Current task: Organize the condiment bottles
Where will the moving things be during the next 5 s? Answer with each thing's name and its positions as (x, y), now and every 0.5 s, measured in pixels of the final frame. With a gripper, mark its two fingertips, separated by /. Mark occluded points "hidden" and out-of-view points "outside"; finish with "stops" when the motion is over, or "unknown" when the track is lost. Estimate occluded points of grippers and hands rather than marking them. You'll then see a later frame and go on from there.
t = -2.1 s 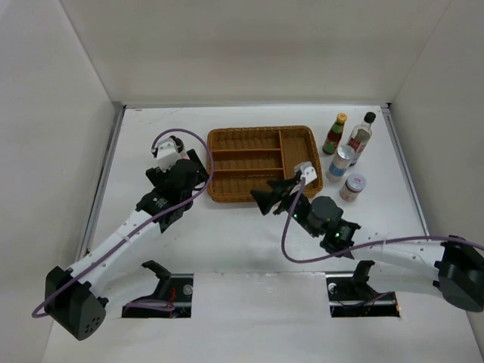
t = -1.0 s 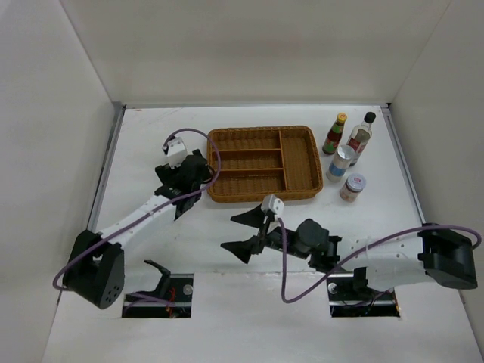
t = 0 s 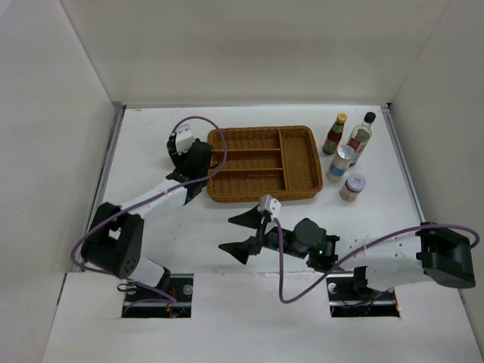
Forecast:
robot's left gripper: (184, 160)/(196, 156) (208, 118)/(220, 113) (218, 128)/(230, 125) (207, 138)/(228, 132) (184, 135)/(206, 126) (164, 152)/(185, 142) (168, 147)/(183, 140) (165, 146)/(179, 139) (214, 105)/(231, 99) (234, 131)/(249, 129) (229, 136)/(250, 133)
robot's right gripper: (218, 244)/(227, 220) (232, 223)/(236, 215) (230, 226)/(235, 215) (230, 225)/(237, 211) (240, 216)/(248, 201) (234, 222)/(245, 203) (230, 227)/(241, 207) (231, 225)/(242, 206) (251, 205)/(264, 190) (258, 196)/(272, 183) (262, 193)/(277, 181)

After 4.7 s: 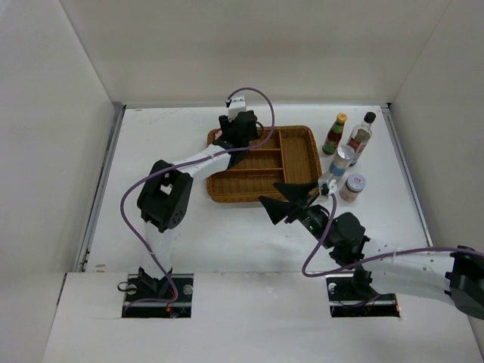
blue-label jar with silver lid: (340, 163) (340, 163) (340, 163) (340, 163) (340, 163) (334, 158) (301, 132) (272, 122) (259, 134) stops
robot's left gripper: (233, 131)/(248, 129) (230, 133)/(256, 129) (221, 154)/(243, 152) (184, 199)/(206, 190) (185, 202)/(208, 193) (186, 200)/(208, 192) stops
robot's right gripper: (260, 195)/(274, 183) (270, 189)/(281, 181) (316, 146)/(324, 147) (337, 149)/(364, 159) (335, 150)/(361, 158) (337, 149)/(354, 154) (319, 111)/(338, 114) (262, 112)/(279, 111) (252, 126)/(269, 124) (267, 111)/(293, 111) (360, 107)/(386, 119)

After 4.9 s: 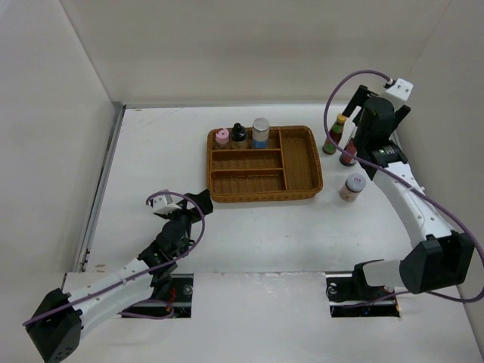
clear bottle with red label: (359, 140) (359, 140) (360, 135) (326, 132) (252, 132) (223, 135) (222, 145) stops
robot's left gripper: (185, 198)/(206, 189) (180, 197)/(201, 186) (176, 195)/(196, 183) stops
robot's right gripper: (358, 101)/(385, 114) (363, 119)/(384, 128) (368, 119)/(378, 123) (332, 99)/(344, 101) (241, 106)/(251, 104) (214, 113)/(224, 110) (214, 131)/(223, 128) (209, 130)/(234, 124) (321, 98)/(348, 106) (332, 117)/(354, 122) (338, 115)/(348, 118)

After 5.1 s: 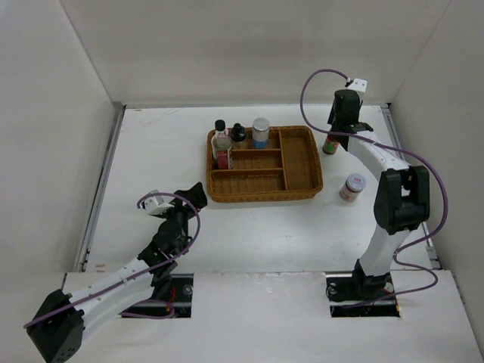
yellow-capped sauce bottle: (334, 135) (325, 125) (273, 142) (252, 145) (244, 149) (240, 152) stops
short jar with white lid: (352, 188) (352, 188) (352, 188) (352, 188) hidden hidden (352, 188) (350, 185) (337, 171) (288, 152) (266, 154)
robot's right gripper: (339, 116)/(348, 118) (339, 105)/(350, 108) (265, 123)/(276, 122) (249, 122)/(259, 120) (237, 137)/(247, 135) (240, 131)/(261, 127) (348, 153)/(374, 166) (346, 177)/(370, 189) (347, 176)/(364, 184) (274, 136)/(293, 138) (260, 151)/(278, 151)

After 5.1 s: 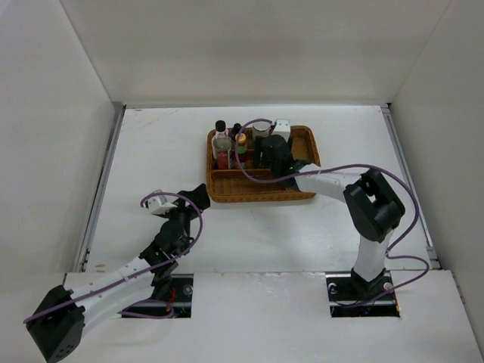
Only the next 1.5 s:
robot's left gripper: (183, 195)/(203, 184) (179, 194)/(198, 183) (171, 204)/(192, 190) (172, 203)/(195, 190)
robot's right gripper: (258, 153)/(277, 153) (277, 139)/(302, 142) (348, 158)/(357, 165) (356, 167)/(357, 167)

